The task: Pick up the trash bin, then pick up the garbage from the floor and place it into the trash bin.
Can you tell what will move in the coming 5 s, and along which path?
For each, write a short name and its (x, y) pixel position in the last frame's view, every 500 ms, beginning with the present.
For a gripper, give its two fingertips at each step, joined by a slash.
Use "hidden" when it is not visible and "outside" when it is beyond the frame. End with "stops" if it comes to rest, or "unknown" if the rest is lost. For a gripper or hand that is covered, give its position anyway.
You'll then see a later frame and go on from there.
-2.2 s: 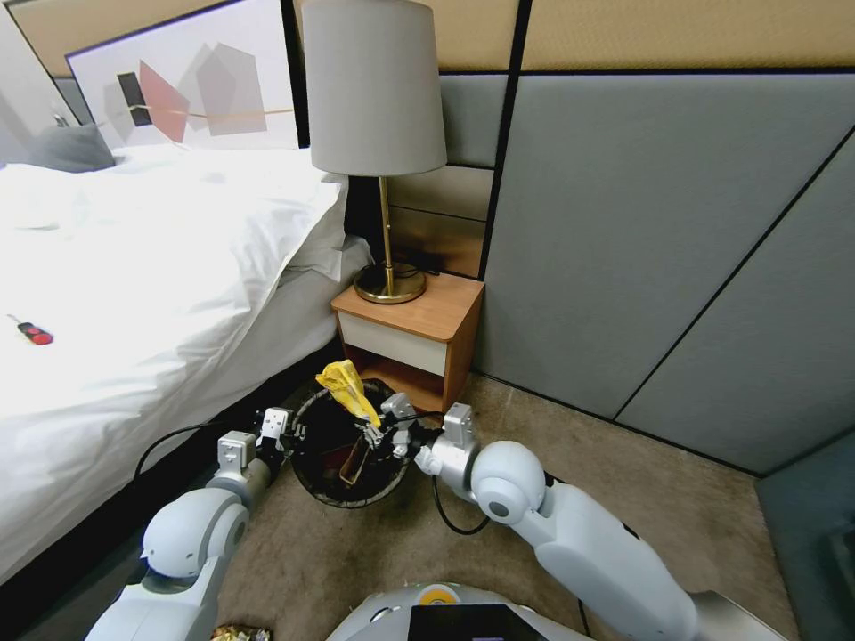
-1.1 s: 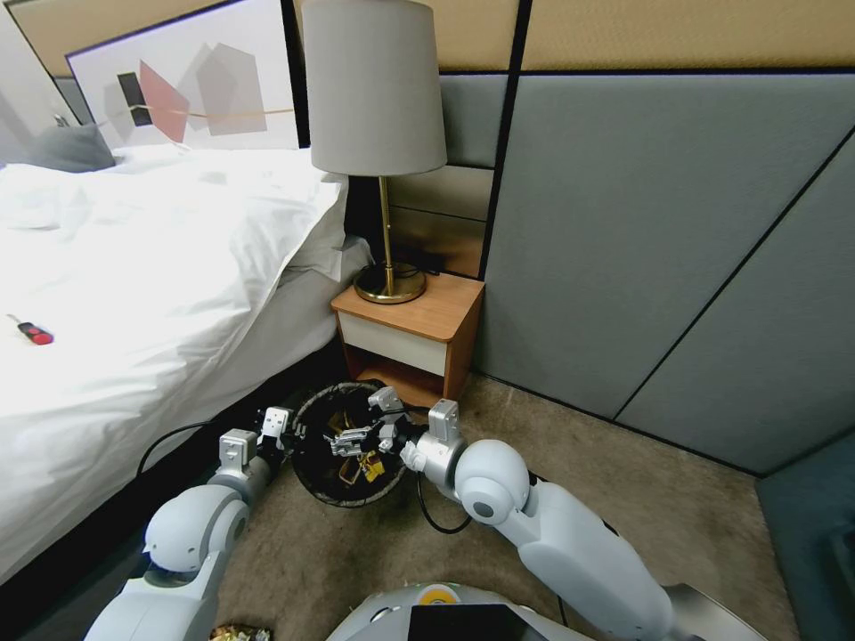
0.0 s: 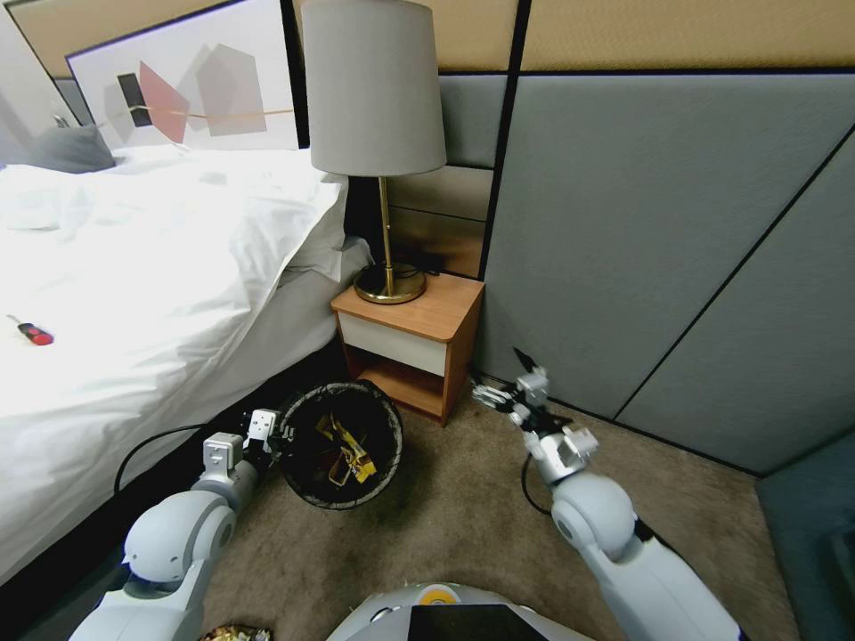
crushed red paper cup: hidden hidden hidden (406, 436) (448, 439) (492, 446) (497, 448) stops
foil snack wrapper: (239, 637) (239, 637) (240, 634) (253, 611) (291, 568) (330, 534) stops
robot's right gripper: (524, 359)/(478, 373) (570, 405)/(520, 412) (569, 404)/(519, 408) (571, 403)/(521, 407) (571, 403)/(521, 407) (565, 402)/(516, 405) (547, 416)/(507, 408) (525, 433)/(492, 421) (518, 444)/(488, 431) (517, 450)/(487, 437) (516, 458)/(487, 444)

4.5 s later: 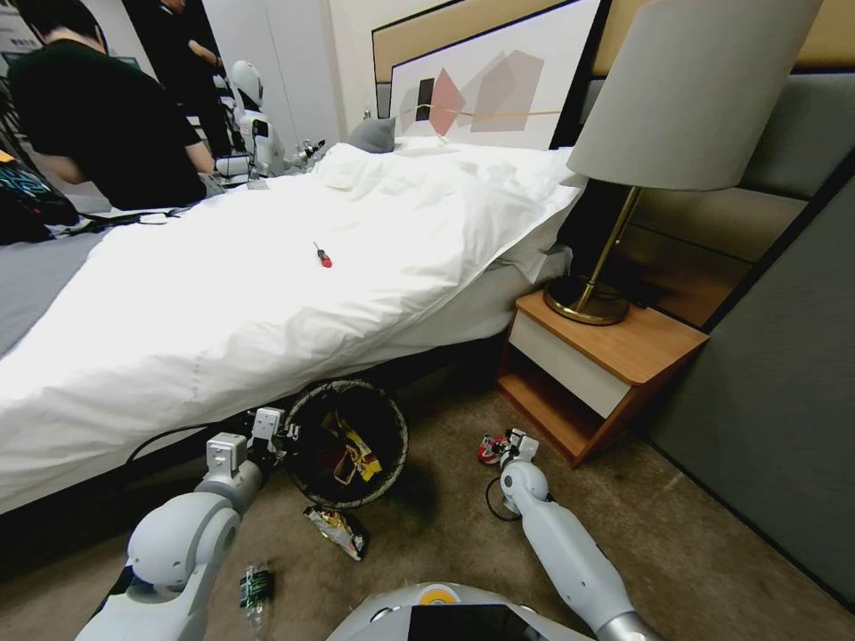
crushed red paper cup: (498, 449) (498, 449) (497, 450) (497, 450) (497, 450) (504, 422) (514, 379) (455, 358) (392, 376) (358, 406) (364, 442)
robot's right gripper: (517, 450)/(487, 437) (516, 458)/(487, 444) (511, 459)/(486, 448) (499, 455)/(491, 451) (496, 451)/(496, 451) (507, 422)/(507, 422) (509, 373)/(509, 373) (449, 353)/(449, 353) (388, 379)/(388, 380) (359, 413)/(359, 414) (366, 415)/(350, 428)

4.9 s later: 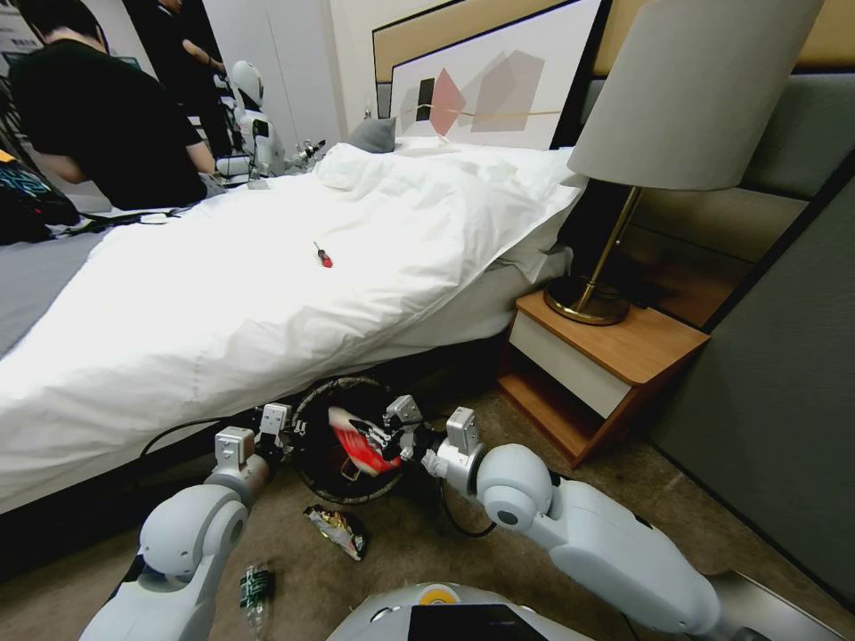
foil snack wrapper: (335, 532) (335, 532) (336, 531) (339, 530) (348, 526) (363, 521) (393, 510) (426, 503) (460, 510) (494, 519) (528, 529)
robot's right gripper: (361, 415)/(351, 423) (376, 405)/(343, 432) (419, 353)/(375, 375) (504, 341)/(458, 354) (560, 389)/(510, 396) (568, 400)/(517, 408) (567, 405)/(518, 413) (565, 408)/(517, 416) (565, 410)/(517, 417) (565, 412)/(518, 419) (567, 419)/(521, 425)

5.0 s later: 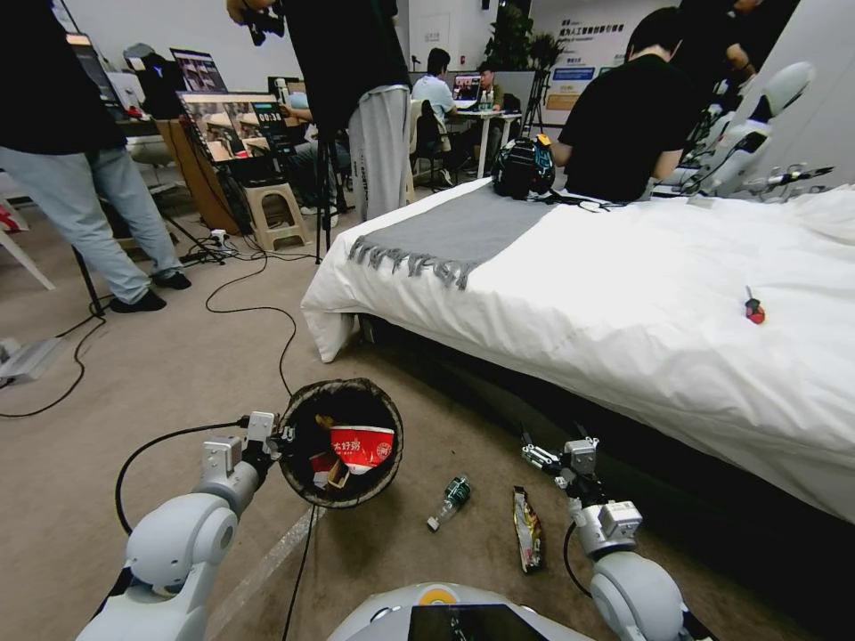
foil snack wrapper: (528, 529) (528, 529) (528, 528) (524, 511) (518, 486) (516, 477) stops
robot's right gripper: (567, 419)/(521, 425) (570, 425)/(524, 430) (571, 427)/(525, 432) (571, 427)/(525, 432) (570, 427)/(524, 432) (567, 420)/(521, 425) (561, 413)/(518, 417) (549, 428)/(513, 429) (535, 446)/(503, 445) (535, 457)/(503, 454) (525, 464)/(494, 460)

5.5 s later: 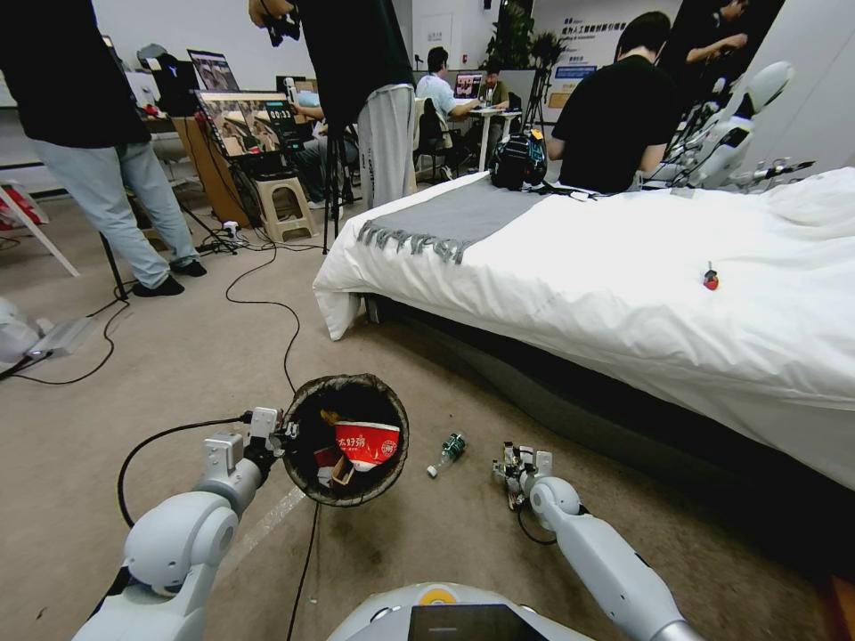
foil snack wrapper: (516, 477) (516, 477) (513, 477) (513, 475) (507, 437) (500, 391) (450, 379) (391, 380) (338, 403) (346, 413) (351, 459)
robot's right gripper: (524, 467)/(493, 463) (526, 471)/(496, 466) (521, 475)/(502, 472) (512, 470)/(509, 470) (522, 443)/(522, 443) (502, 377)/(501, 377) (435, 358)/(435, 358) (370, 368)/(370, 368) (333, 398)/(333, 398) (348, 401)/(336, 407) (366, 393)/(330, 412)

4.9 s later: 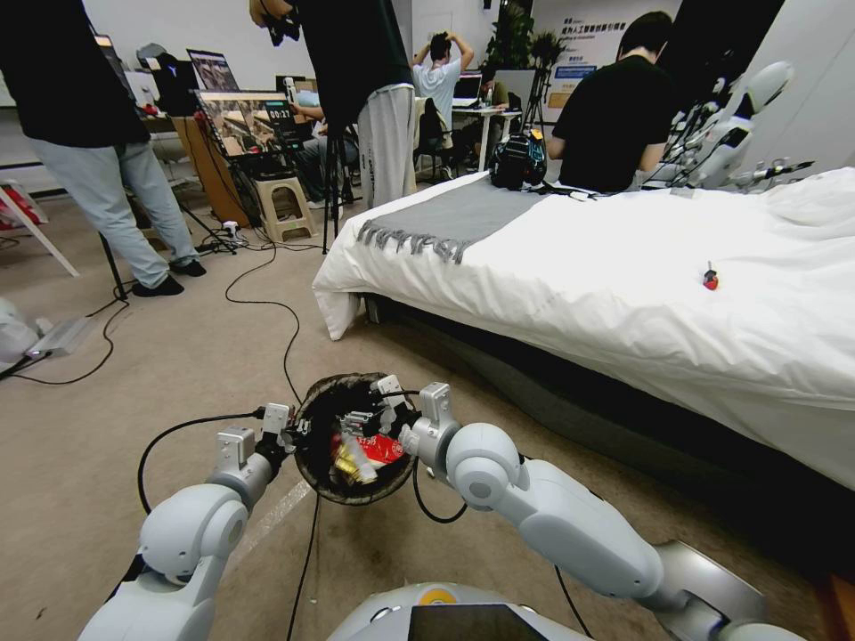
robot's right gripper: (362, 396)/(332, 411) (371, 387)/(328, 407) (398, 329)/(354, 345) (469, 329)/(430, 333) (496, 383)/(463, 380) (480, 419)/(449, 412) (472, 432)/(443, 422) (473, 441)/(444, 431) (467, 451)/(439, 441) (462, 456)/(434, 445) (461, 457)/(433, 446)

